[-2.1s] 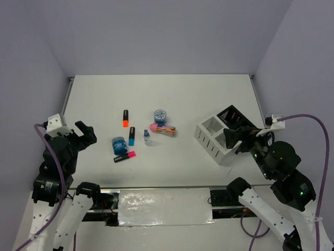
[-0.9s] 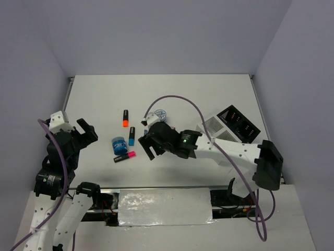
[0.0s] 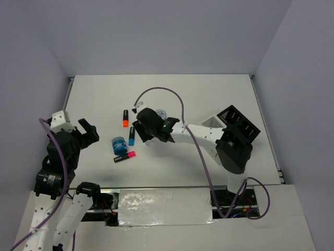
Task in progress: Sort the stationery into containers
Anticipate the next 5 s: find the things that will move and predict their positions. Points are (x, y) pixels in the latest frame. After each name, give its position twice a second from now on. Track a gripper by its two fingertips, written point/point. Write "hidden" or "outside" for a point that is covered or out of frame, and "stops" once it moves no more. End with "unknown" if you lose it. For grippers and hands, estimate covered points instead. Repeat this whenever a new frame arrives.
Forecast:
robot's right gripper: (142, 135)/(150, 130) (143, 134)/(147, 132) (210, 89)/(215, 90) (237, 103)/(242, 105) (233, 111)/(238, 113) (219, 102)/(237, 108) (168, 106)/(185, 102) (153, 110)/(168, 105) (154, 118)/(168, 112) (156, 114)/(167, 110) (183, 87)/(198, 86)

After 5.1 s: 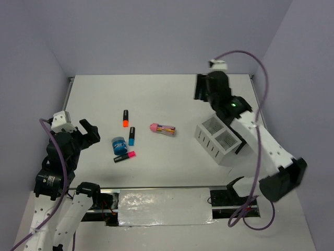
blue jar with patterned lid: (120, 146) (120, 146) (120, 146) (120, 146) (120, 146) (120, 146) (120, 146) (120, 146) (120, 146) (120, 145) (125, 141)
robot's left gripper: (76, 133)/(96, 126) (77, 133)/(97, 126) (78, 133)/(98, 126) (79, 132)/(99, 126) (79, 132)/(99, 126) (76, 134)/(96, 126) (102, 143)/(119, 135) (109, 152)/(126, 144) (110, 152)/(126, 145) (114, 149)/(127, 144) (110, 150)/(123, 145)
robot's right gripper: (198, 89)/(213, 89) (246, 114)/(260, 123) (243, 122)/(255, 130) (242, 122)/(255, 130) (239, 120)/(255, 131) (194, 111)/(213, 110) (166, 123)/(184, 118) (168, 130)/(185, 124) (165, 132)/(182, 125) (165, 133)/(181, 126) (163, 133)/(179, 125)

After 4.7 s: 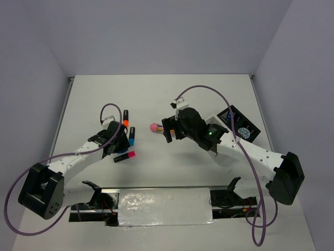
blue jar with patterned lid: (120, 145) (128, 139) (135, 133) (142, 135) (144, 136) (146, 136) (180, 122) (224, 120) (244, 127) (245, 128) hidden
robot's left gripper: (114, 149)/(126, 144) (111, 145)/(124, 140) (129, 134)/(139, 136) (140, 134)/(147, 141) (142, 135)/(150, 143) (141, 135)/(149, 143) (133, 127)/(145, 136) (112, 130)/(129, 130) (109, 136)/(127, 135) stops
robot's right gripper: (164, 133)/(181, 125) (164, 132)/(180, 126) (162, 115)/(177, 112) (148, 126)/(163, 124) (141, 131)/(154, 128) (143, 131)/(153, 128) (150, 128)/(160, 126) (233, 108)/(245, 116) (247, 116)/(258, 126) (248, 118)/(259, 127) (249, 118)/(260, 128)

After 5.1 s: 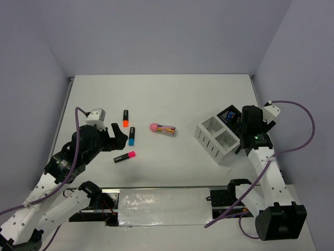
clear pen tube with pink cap: (163, 129) (163, 129) (163, 129) (163, 129) (163, 129) (163, 129) (163, 129) (163, 128) (168, 130) (172, 138) (172, 139)
robot's left gripper: (109, 136)/(128, 136) (110, 136)/(128, 136) (107, 136)/(126, 135) (104, 138)/(122, 134) (125, 140)/(139, 130) (150, 129)/(161, 116) (154, 132)/(163, 122) (155, 129)/(163, 123) (168, 120)/(174, 125) (176, 130)/(177, 141) (176, 130)/(178, 140)
robot's right gripper: (249, 119)/(261, 128) (244, 118)/(259, 130) (218, 111)/(237, 117) (168, 133)/(181, 121) (175, 116)/(193, 108) (190, 118)/(209, 113) (188, 123)/(207, 117) (188, 123)/(206, 117) (189, 118)/(203, 114) (176, 124)/(186, 121) (168, 132)/(176, 127)

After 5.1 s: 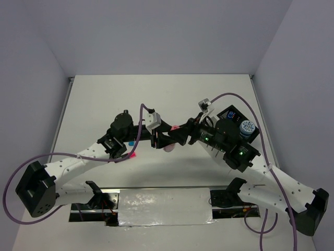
clear pen tube with pink cap: (172, 139) (173, 137) (196, 121) (210, 122) (214, 125) (211, 127) hidden (211, 127) stops
black highlighter with pink cap: (125, 157) (125, 157) (125, 157) (125, 157) (125, 157) (125, 157) (125, 157) (125, 157) (125, 157) (126, 156) (132, 159)
robot's left gripper: (176, 130)/(178, 140) (174, 128)/(177, 139) (149, 112)/(164, 122) (122, 123)/(141, 125) (118, 131)/(137, 131) (117, 137)/(136, 135) (116, 143)/(135, 140) (116, 152)/(133, 150) (118, 155)/(135, 153) (121, 159)/(137, 157) (128, 159)/(138, 157)
robot's right gripper: (168, 131)/(176, 127) (168, 130)/(175, 126) (191, 113)/(201, 112) (214, 108)/(224, 109) (213, 113)/(223, 114) (204, 114)/(222, 116) (174, 124)/(191, 119) (176, 130)/(192, 122) (176, 132)/(191, 123) stops

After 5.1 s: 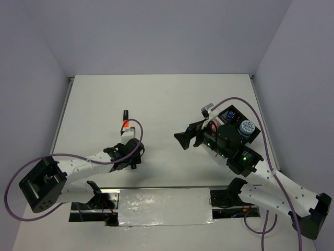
black highlighter with pink cap: (133, 159) hidden (155, 157) (156, 157) (157, 155) hidden hidden (222, 143) stops
black highlighter with blue cap: (131, 136) (131, 136) (131, 136) (131, 136) (131, 136) hidden hidden hidden hidden (139, 137) (151, 137)
robot's left gripper: (129, 159)/(139, 158) (140, 162)/(146, 162) (153, 156)/(158, 158) (157, 152)/(162, 156) (158, 150)/(163, 154) (136, 138)/(155, 139) (122, 139)/(140, 135) (124, 140)/(141, 137) (126, 139)/(139, 136) (135, 140)/(141, 139) (149, 138)/(154, 140)
robot's right gripper: (174, 133)/(189, 124) (178, 129)/(193, 122) (176, 128)/(189, 128) (159, 144)/(168, 142) (159, 145)/(160, 144) (209, 119)/(212, 120) (233, 123)/(236, 125) (224, 122)/(240, 131) (217, 121)/(235, 128) (202, 121)/(219, 124) (164, 136)/(176, 134)

